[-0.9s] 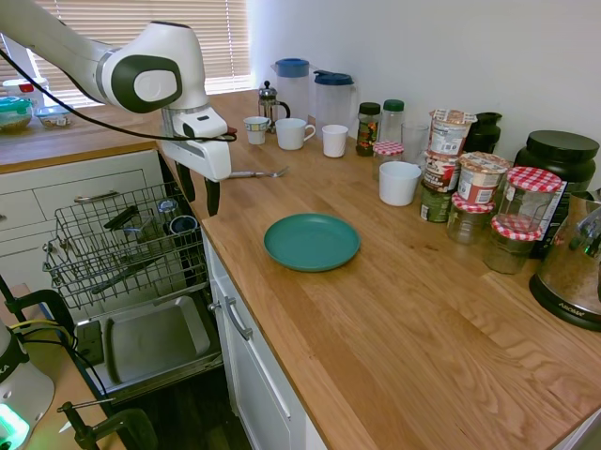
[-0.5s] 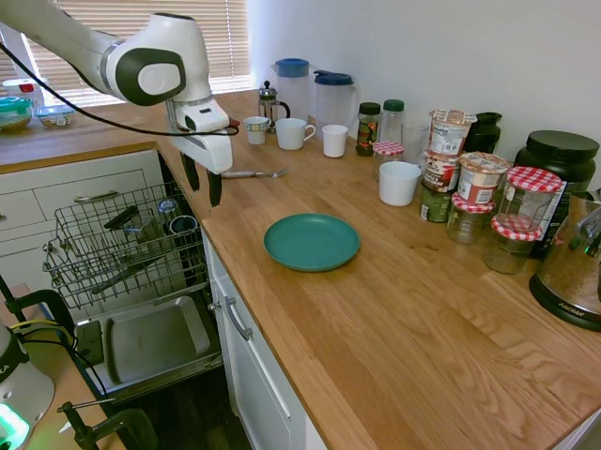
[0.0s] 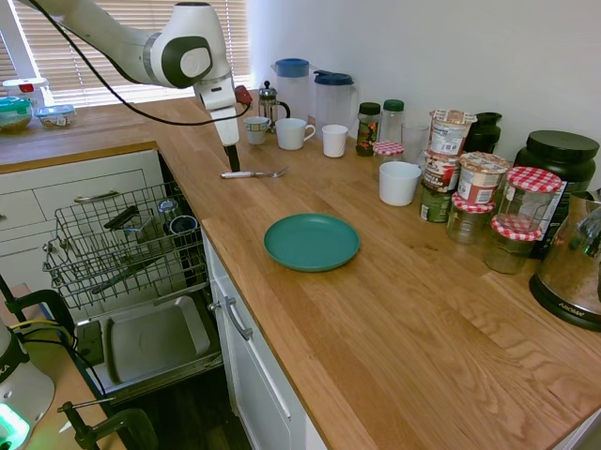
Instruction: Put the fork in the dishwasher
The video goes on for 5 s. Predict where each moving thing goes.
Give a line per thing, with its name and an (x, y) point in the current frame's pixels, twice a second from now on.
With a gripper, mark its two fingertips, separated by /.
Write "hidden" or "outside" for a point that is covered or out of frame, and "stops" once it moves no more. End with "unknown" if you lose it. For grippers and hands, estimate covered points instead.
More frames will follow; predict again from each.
metal fork with white handle: (254, 174) (254, 174) (254, 174) (254, 174) (254, 174) (254, 174) (254, 174) (242, 165) (227, 152) (191, 147) (153, 157)
robot gripper: (237, 164)/(236, 173) (256, 154)/(255, 165) (258, 158)/(257, 171) (257, 165)/(256, 177) (256, 170)/(254, 182) (255, 171)/(254, 180) (255, 174)/(255, 178) (245, 165)/(245, 168) (230, 152)/(230, 154) (194, 146)/(194, 149) (157, 156)/(156, 158)

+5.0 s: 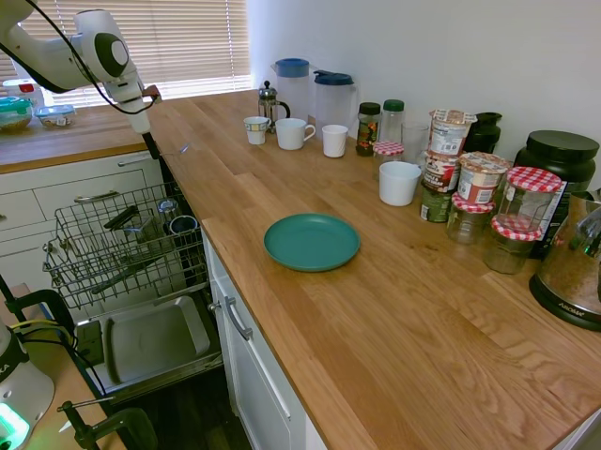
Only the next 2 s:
metal fork with white handle: (153, 157) (134, 171) (115, 205) (117, 230) (127, 250)
robot gripper: (157, 156)/(156, 158) (137, 171)/(136, 174) (118, 204)/(118, 207) (120, 228)/(119, 231) (129, 248)/(129, 252)

